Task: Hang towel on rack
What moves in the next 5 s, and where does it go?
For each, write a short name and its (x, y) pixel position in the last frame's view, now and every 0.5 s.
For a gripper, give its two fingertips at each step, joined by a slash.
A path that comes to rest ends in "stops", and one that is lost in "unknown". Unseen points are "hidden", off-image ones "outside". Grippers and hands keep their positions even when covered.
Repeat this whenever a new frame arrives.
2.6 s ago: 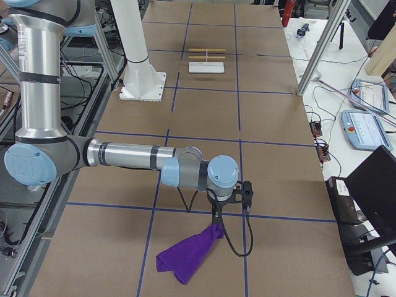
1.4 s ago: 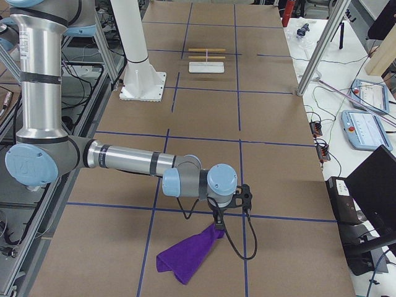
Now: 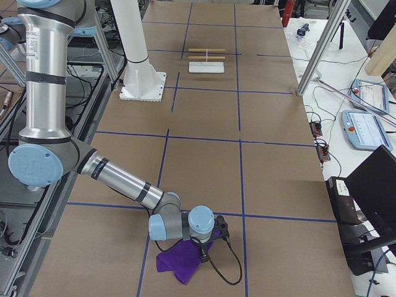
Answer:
purple towel: (188, 255) (188, 254) (190, 249) (215, 213) (241, 178) (254, 143) (248, 108) (237, 85) (224, 69) (219, 67) (216, 65)
robot's left gripper: outside outside outside outside outside outside/(238, 3) (241, 15)/(241, 15) (236, 31)/(238, 29) (229, 45)/(233, 42) (227, 48)/(231, 44) (228, 50)/(233, 46)
robot's right gripper: (197, 235)/(203, 256) (196, 235)/(202, 256) (200, 241)/(201, 247) (216, 223)/(217, 226) (252, 173)/(253, 176) (267, 125)/(268, 127) (251, 96)/(252, 97) (234, 73)/(234, 74) (228, 65)/(229, 66) (222, 63)/(223, 64) (218, 60)/(219, 62)

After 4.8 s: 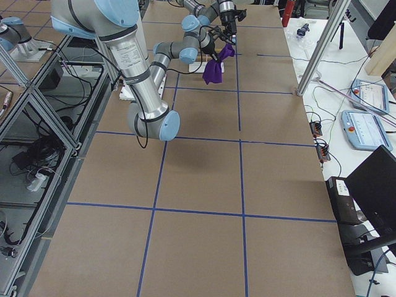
purple towel: (216, 66) (216, 65) (217, 65) (217, 64) (221, 64) (222, 62) (219, 59) (213, 55) (206, 51) stops
robot's left gripper: (228, 49)/(233, 45) (228, 50)/(233, 46) (226, 51)/(231, 48) (227, 50)/(227, 50) (226, 49)/(226, 49) (225, 48)/(226, 48) (225, 42)/(225, 42) (220, 43)/(220, 43) (210, 41)/(210, 41) (206, 36)/(206, 36) (211, 32)/(212, 32)
robot's right gripper: (219, 61)/(220, 63) (218, 60)/(219, 61) (219, 60)/(220, 61) (219, 60)/(220, 61) (218, 60)/(220, 64) (210, 59)/(215, 69) (220, 76)/(223, 88) (221, 104)/(228, 115) (223, 130)/(230, 146) (225, 138)/(230, 156) (229, 142)/(234, 160)

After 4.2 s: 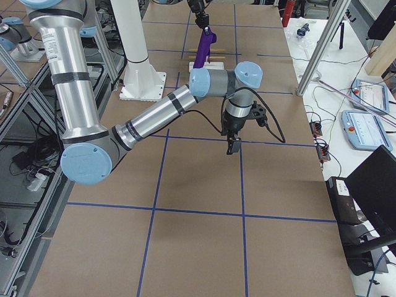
purple towel: (204, 49) (206, 49) (209, 50) (210, 51) (210, 55) (210, 58) stops
robot's left gripper: (207, 37)/(208, 37) (206, 36)/(207, 36) (214, 30)/(215, 30) (216, 32)/(216, 32) (210, 40)/(211, 40) (207, 41)/(212, 43) (208, 36)/(215, 41) (219, 25)/(224, 31) (230, 13)/(231, 20) (237, 0)/(236, 7) outside/(227, 2)
robot's right gripper: (224, 136)/(229, 153) (227, 140)/(231, 158) (229, 143)/(234, 161) (228, 142)/(233, 160) (228, 143)/(232, 161) (228, 143)/(232, 161) (227, 146)/(230, 165) (220, 163)/(222, 184) (216, 182)/(218, 204) stops

